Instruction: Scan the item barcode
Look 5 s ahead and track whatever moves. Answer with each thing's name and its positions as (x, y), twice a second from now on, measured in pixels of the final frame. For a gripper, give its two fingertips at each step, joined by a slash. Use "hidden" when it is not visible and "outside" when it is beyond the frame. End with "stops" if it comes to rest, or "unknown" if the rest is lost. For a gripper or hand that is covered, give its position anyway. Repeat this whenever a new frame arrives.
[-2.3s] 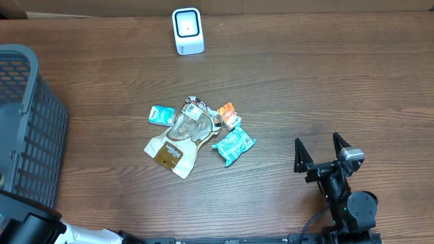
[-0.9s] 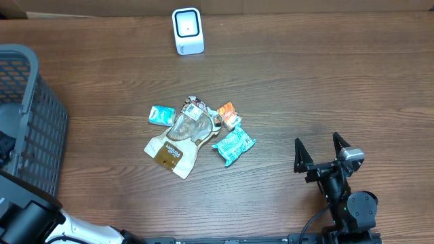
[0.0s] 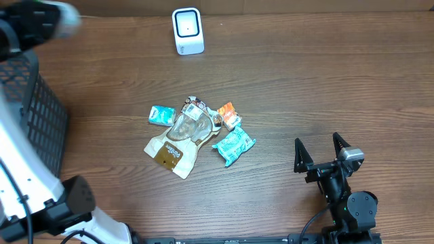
green-lidded jar: (66, 20) (185, 50) (249, 91) (256, 111) stops
robot's left gripper: (40, 23)/(56, 14) (173, 44)/(191, 48) (244, 82)/(257, 89) (249, 101)/(262, 108) (246, 107)/(263, 117) (212, 56)/(243, 66) (94, 31)/(130, 23) (66, 37)/(103, 25) stops

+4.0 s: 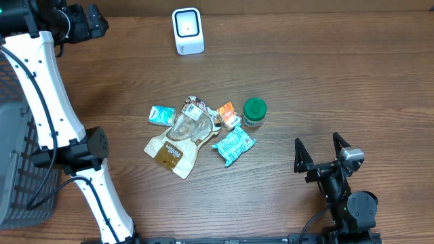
robot's right gripper: (299, 141)/(333, 135) (299, 141)/(333, 135) (299, 141)/(333, 135) (299, 141)/(333, 134) (293, 145)/(325, 137) (290, 124)/(323, 119) (256, 85)/(280, 84) (239, 83)/(271, 85) (237, 97)/(266, 99) (243, 110)/(270, 111) (249, 112)/(267, 112)

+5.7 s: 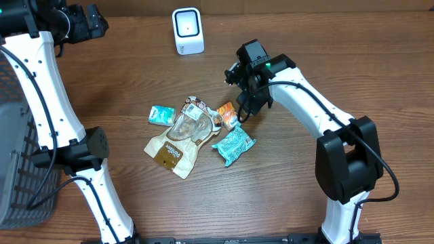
robot's right gripper: (247, 107)/(258, 93) (238, 106)/(255, 80) (230, 91)/(259, 76) (229, 93)/(259, 84) (230, 93)/(262, 88) (229, 91)/(261, 86) (230, 91)/(261, 86) (234, 95)/(264, 89) (236, 98)/(266, 92) stops

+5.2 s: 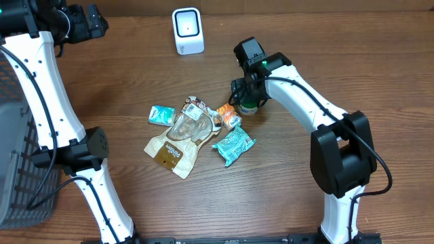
green-lidded jar: (248, 102) (248, 102) (253, 107) (251, 108) (247, 108) (249, 107) (252, 106) (246, 108) (241, 97) (236, 80) (233, 80)
robot's right gripper: (240, 98)/(263, 93) (240, 99)/(263, 93) (244, 105)/(260, 97) (241, 109)/(252, 95) (239, 113)/(249, 86) (231, 108)/(256, 93) (243, 107)/(261, 99) (244, 109)/(258, 102) (242, 85)/(251, 81) (241, 79)/(243, 75) (234, 85)/(243, 77)

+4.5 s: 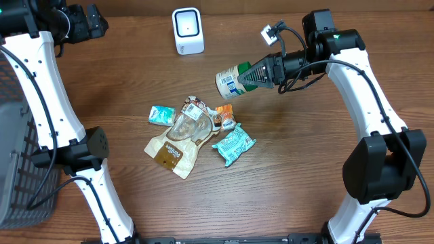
green-lidded jar: (236, 80) (233, 80) hidden hidden (184, 22) (187, 19) (192, 15) (184, 31) (255, 95) (304, 105) (318, 107)
robot's right gripper: (241, 79)/(243, 75) (236, 85)/(243, 78) (220, 48)/(234, 34) (216, 6)/outside (186, 29)/(189, 14) (189, 32)/(189, 17) (191, 28)/(193, 14) (189, 40)/(198, 21) (252, 98)/(266, 87) (307, 103)/(323, 102) (315, 105)/(335, 105)

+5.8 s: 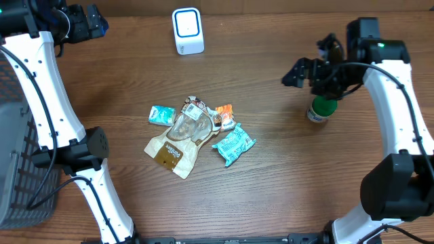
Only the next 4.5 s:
large teal packet: (234, 145) (234, 145) (234, 145) hidden (256, 126) (257, 126) (254, 122) (249, 112) (243, 91) (230, 62)
robot's right gripper: (282, 83)/(308, 91) (230, 123)/(247, 123) (200, 156)/(220, 154) (229, 160)/(251, 161) (259, 138)/(283, 139) (259, 129)/(276, 136) (264, 129)/(265, 129) (258, 123)/(258, 123) (256, 86)/(256, 86) (244, 69)/(244, 69)

